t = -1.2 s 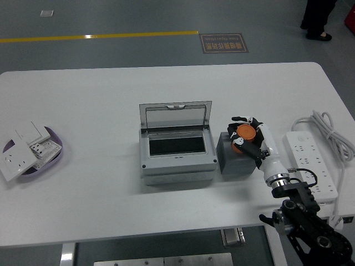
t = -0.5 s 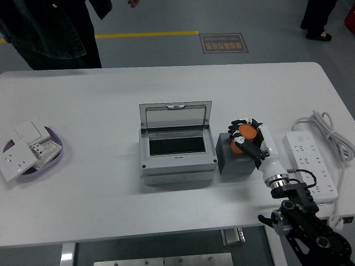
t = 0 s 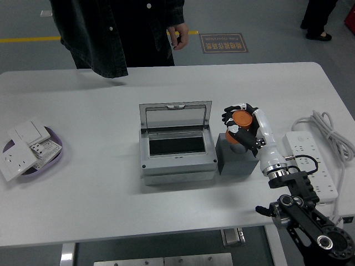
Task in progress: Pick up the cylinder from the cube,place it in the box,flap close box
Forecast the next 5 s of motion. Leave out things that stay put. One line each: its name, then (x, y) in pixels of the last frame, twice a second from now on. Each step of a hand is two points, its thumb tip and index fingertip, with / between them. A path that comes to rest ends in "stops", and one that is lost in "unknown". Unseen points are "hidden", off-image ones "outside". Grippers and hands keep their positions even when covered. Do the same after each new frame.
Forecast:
orange cylinder: (239, 127) (205, 126) (193, 133) (194, 136) (192, 135) (191, 137) (191, 139) (180, 148) (172, 154) stops
black and white robot hand: (227, 124)/(225, 110) (189, 125)/(183, 114) (173, 136)/(167, 127) (174, 142)/(168, 135) (170, 138)/(162, 129) (168, 138)/(159, 128) (168, 138)/(160, 129) (169, 135)/(163, 122) (172, 119)/(168, 104) (177, 105)/(175, 91) (182, 118)/(179, 105)
human hand on the left: outside (123, 3)/(109, 11) (144, 63)/(128, 83) (159, 103)/(140, 131) stops
human hand on the right: (175, 45)/(175, 49) (199, 80)/(202, 90) (200, 98)/(213, 116) (196, 101)/(213, 122) (197, 101)/(213, 122) (197, 101)/(212, 123) (197, 104)/(212, 124) (197, 103)/(212, 124) (198, 102)/(212, 125) (198, 103)/(211, 128) (199, 104)/(213, 124)

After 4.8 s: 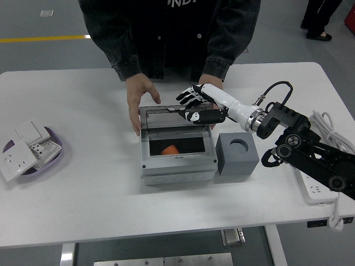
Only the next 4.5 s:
transparent hinged box lid: (176, 117) (177, 130) (177, 143) stops
black and white robot hand: (179, 112)/(177, 99) (187, 119)/(185, 107) (198, 115)/(195, 102) (249, 82)/(250, 69) (288, 67)/(291, 55) (307, 67)/(310, 56) (316, 66)/(320, 55) (321, 63)/(325, 52) stops
human hand on the left: (160, 103)/(140, 130) (138, 87)/(121, 114) (84, 46)/(70, 71) outside outside outside outside outside outside outside
human hand on the right: (199, 104)/(211, 129) (181, 95)/(193, 110) (136, 71)/(140, 82) outside outside outside outside outside outside outside

